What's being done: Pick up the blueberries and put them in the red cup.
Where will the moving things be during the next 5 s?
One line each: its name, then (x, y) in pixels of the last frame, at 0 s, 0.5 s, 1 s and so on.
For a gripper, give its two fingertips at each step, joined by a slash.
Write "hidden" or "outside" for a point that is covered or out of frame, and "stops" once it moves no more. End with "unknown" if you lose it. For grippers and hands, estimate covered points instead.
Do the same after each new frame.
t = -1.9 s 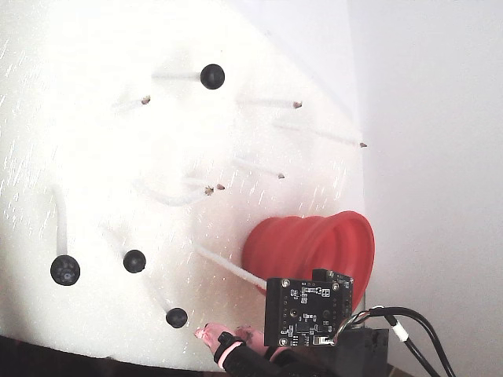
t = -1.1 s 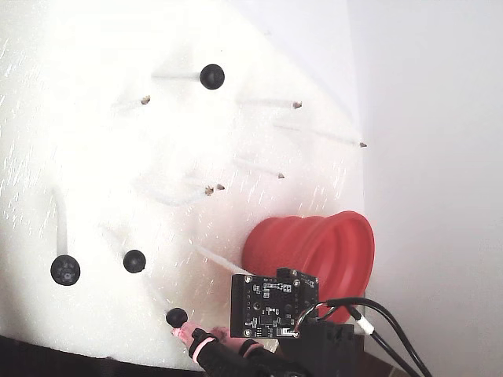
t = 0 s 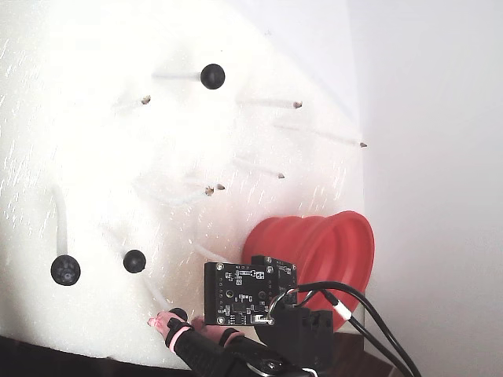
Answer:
blueberry: (177, 317) (177, 317) (179, 317) (181, 317) (186, 316) (204, 311) (235, 309) (268, 309) (298, 312) (324, 311) (350, 310)
black gripper with pink fingertips: (152, 320)/(193, 320) (149, 313)/(189, 314) (149, 312)/(186, 312) (149, 311)/(183, 310) (154, 311)/(188, 310) (172, 306)/(207, 306) (203, 303)/(238, 303) (238, 301)/(271, 301) (268, 302)/(300, 303) (297, 300)/(325, 303) (324, 298)/(349, 304)

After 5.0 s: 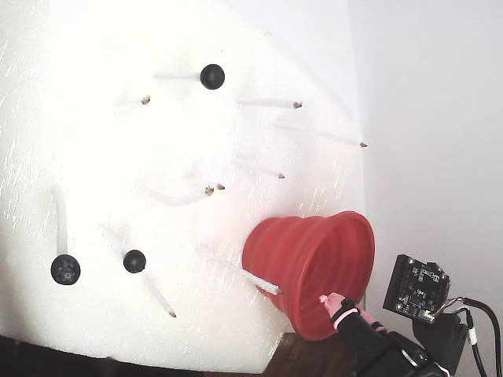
black gripper with pink fingertips: (324, 298)/(349, 304) (335, 295)/(358, 303) (331, 292)/(355, 302) (317, 296)/(345, 303) (304, 301)/(334, 306) (290, 307)/(323, 309) (274, 309)/(310, 307) (247, 309)/(285, 306) (210, 310)/(251, 306) (174, 312)/(218, 307) (152, 305)/(198, 302)

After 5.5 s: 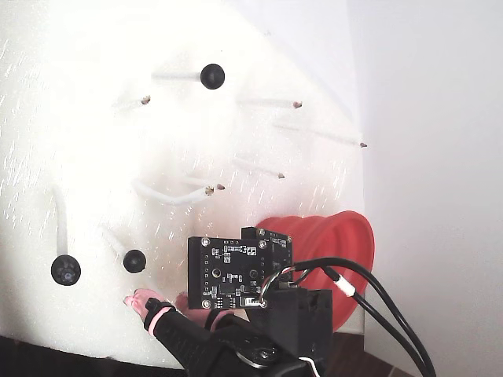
blueberry: (134, 261) (134, 261) (134, 261) (134, 261) (134, 261) (134, 261) (135, 261) (137, 261) (155, 265) (183, 269) (211, 274)
black gripper with pink fingertips: (130, 298)/(178, 297) (121, 276)/(171, 279) (114, 265)/(162, 270) (102, 263)/(149, 268) (96, 263)/(143, 267) (97, 260)/(141, 265) (99, 259)/(141, 264) (102, 261)/(141, 265) (119, 264)/(158, 268) (147, 269)/(187, 271) (175, 273)/(215, 275)

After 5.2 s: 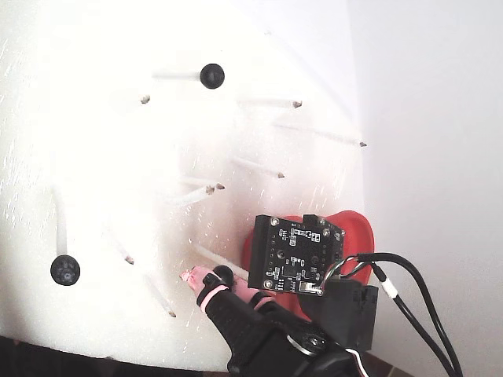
blueberry: (222, 276) (259, 282) (289, 291) (307, 301) (323, 311) (338, 312) (338, 310) hidden hidden hidden hidden
black gripper with pink fingertips: (186, 275)/(226, 276) (223, 280)/(262, 282) (255, 288)/(293, 291) (275, 297)/(309, 300) (294, 307)/(325, 310) (312, 306)/(340, 312) (317, 304)/(343, 314) (315, 301)/(342, 312) (314, 295)/(344, 305) (315, 287)/(348, 294) (301, 275)/(338, 280)

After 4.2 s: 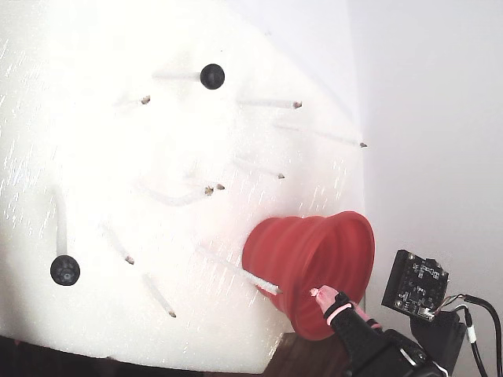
black gripper with pink fingertips: (315, 291)/(346, 301) (314, 284)/(349, 289) (292, 270)/(330, 274) (270, 257)/(311, 260) (258, 237)/(301, 239) (247, 208)/(292, 212) (234, 180)/(281, 185) (216, 159)/(266, 164) (203, 137)/(254, 144) (195, 115)/(246, 123) (188, 98)/(238, 107)

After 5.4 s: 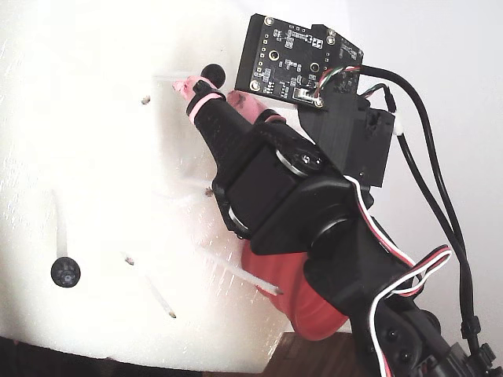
black gripper with pink fingertips: (178, 85)/(229, 93) (174, 78)/(224, 86) (171, 73)/(220, 80) (166, 73)/(215, 79) (164, 73)/(212, 81) (166, 70)/(214, 78) (168, 67)/(215, 75) (170, 66)/(216, 75) (172, 66)/(217, 75) (176, 69)/(218, 77) (172, 75)/(215, 82)

